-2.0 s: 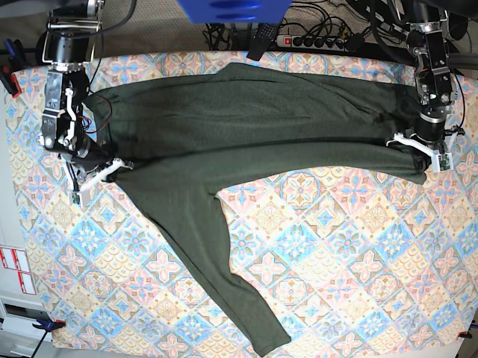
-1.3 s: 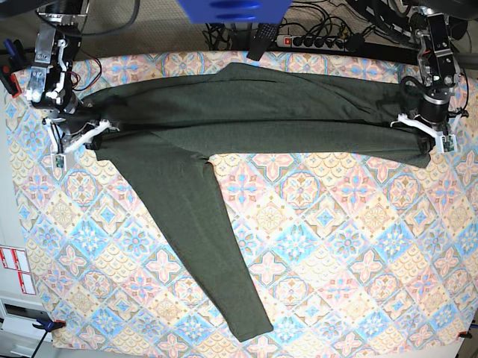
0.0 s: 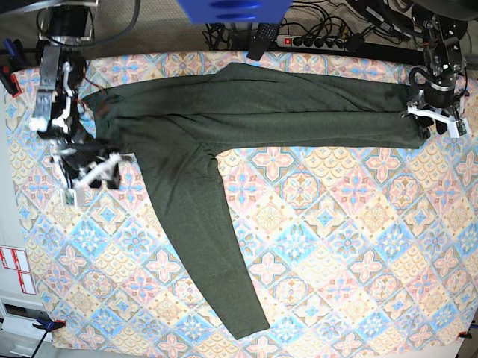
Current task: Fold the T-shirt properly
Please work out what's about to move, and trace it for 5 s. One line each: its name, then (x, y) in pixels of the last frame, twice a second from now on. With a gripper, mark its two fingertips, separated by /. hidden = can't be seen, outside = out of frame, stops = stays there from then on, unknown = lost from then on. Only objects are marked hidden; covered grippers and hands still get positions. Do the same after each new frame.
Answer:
robot's left gripper: (433, 130)/(418, 136) (426, 130)/(414, 137) (429, 124)/(413, 137) (428, 121)/(413, 133) stops
robot's right gripper: (123, 175)/(108, 175) (156, 207)/(141, 207) (164, 214)/(150, 216) (191, 209)/(177, 215) (170, 223)/(155, 225) (180, 209)/(166, 213) (181, 200)/(168, 203) (184, 182)/(183, 182) (193, 169)/(193, 170) (193, 159)/(189, 161) (169, 177)/(153, 182)

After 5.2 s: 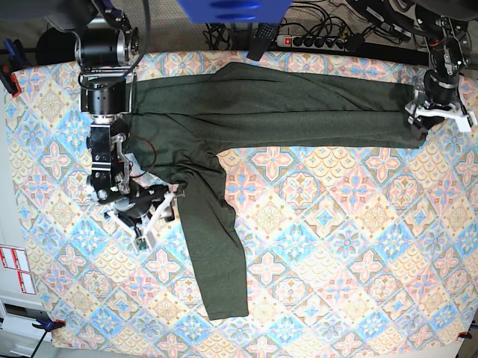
dark green long-sleeved T-shirt: (240, 142) (240, 142) (240, 142) (240, 141) (240, 141) (240, 141) (242, 138) (244, 133) (245, 128) stops
robot's right gripper: (171, 198)/(155, 202) (171, 181)/(156, 185) (176, 184)/(160, 188) (187, 184)/(171, 188) (191, 180)/(175, 184) (197, 180)/(196, 180) (212, 185)/(211, 186) (211, 163)/(210, 164) (244, 127)/(243, 127) (255, 117)/(254, 118) (264, 116)/(263, 117)

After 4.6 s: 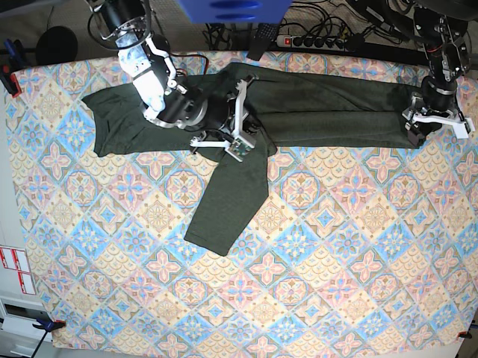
dark green long-sleeved T-shirt: (246, 125) (247, 125) (247, 125) (247, 125) (247, 125) (247, 125) (247, 125) (247, 125) (247, 125) (253, 121) (255, 117)
robot's left gripper: (424, 130)/(408, 142) (424, 131)/(408, 143) (420, 149)/(404, 161) (414, 160)/(397, 171) (372, 197)/(350, 201) (320, 212)/(295, 209) (282, 212)/(257, 208) (267, 199)/(243, 193) (253, 195)/(252, 194) (281, 202)/(280, 202) (328, 174)/(327, 173)
robot's right gripper: (257, 115)/(256, 116) (263, 117)/(262, 117) (245, 115)/(244, 116) (249, 102)/(242, 113) (204, 127)/(196, 135) (169, 124)/(159, 130) (161, 121)/(151, 127) (162, 126)/(152, 131) stops

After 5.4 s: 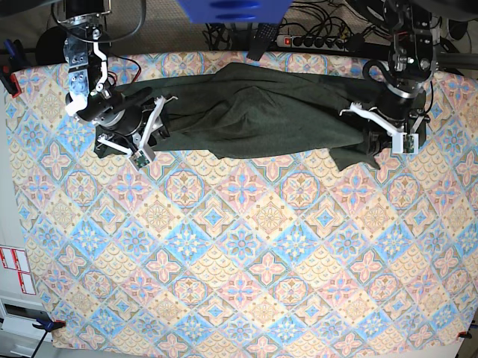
dark green long-sleeved T-shirt: (255, 114) (255, 113) (255, 111) (255, 111) (255, 111) (254, 111) (254, 111) (253, 111) (252, 112) (239, 112) (222, 111)
robot's left gripper: (366, 146)/(365, 146) (400, 124)/(399, 125) (399, 102)/(393, 102) (439, 113)/(422, 115) (445, 109)/(418, 112) (428, 112)/(402, 115) (418, 113)/(392, 117) (390, 115)/(386, 115) (393, 130)/(390, 131) (331, 135)/(328, 134) (280, 126)/(277, 125)
robot's right gripper: (163, 126)/(153, 132) (164, 126)/(153, 132) (164, 126)/(154, 132) (164, 126)/(154, 131) (164, 125)/(154, 131) (164, 126)/(154, 131) (164, 125)/(154, 131) (165, 125)/(155, 131) (163, 126)/(153, 131) (152, 130)/(142, 135) (127, 137)/(117, 141)

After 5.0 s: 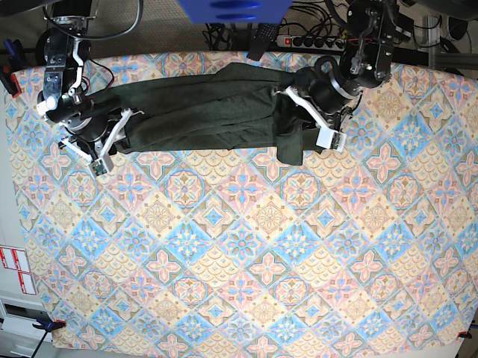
dark green long-sleeved T-shirt: (222, 111) (216, 110) (215, 110) (215, 110) (215, 110) (215, 110) (216, 110) (217, 110) (218, 110) (213, 110) (193, 112)
robot's left gripper: (280, 126)/(277, 125) (247, 113)/(244, 111) (276, 128)/(256, 123) (325, 124)/(305, 122) (328, 123)/(308, 121) (328, 124)/(308, 122) (328, 124)/(308, 122) (328, 124)/(307, 122) (325, 124)/(305, 123) (326, 125)/(306, 124) (356, 142)/(338, 147)
robot's right gripper: (127, 137)/(117, 141) (127, 137)/(117, 141) (127, 137)/(117, 141) (111, 127)/(97, 132) (111, 112)/(92, 117) (112, 113)/(93, 117) (137, 118)/(119, 120) (139, 115)/(121, 117) (154, 111)/(136, 115) (140, 114)/(138, 114) (111, 122)/(109, 122)

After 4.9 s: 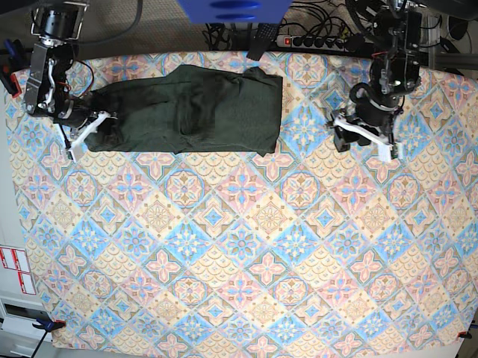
dark green long-sleeved T-shirt: (192, 111) (196, 113) (218, 112) (225, 111) (226, 110) stops
robot's left gripper: (353, 141)/(334, 145) (355, 142)/(337, 146) (355, 142)/(337, 146) (355, 141)/(337, 146) (355, 141)/(337, 145) (354, 141)/(336, 146) (354, 141)/(336, 146) (354, 140)/(336, 145) (354, 138)/(336, 143) (353, 138)/(334, 142) (322, 112)/(303, 106)
robot's right gripper: (112, 119)/(110, 119) (122, 136)/(120, 136) (193, 112)/(191, 114) (237, 118)/(236, 121) (205, 134)/(197, 142) (200, 116)/(193, 124) (242, 86)/(238, 96) (216, 131)/(210, 140) (202, 117)/(195, 125) (238, 93)/(234, 103) (227, 131)/(223, 141)

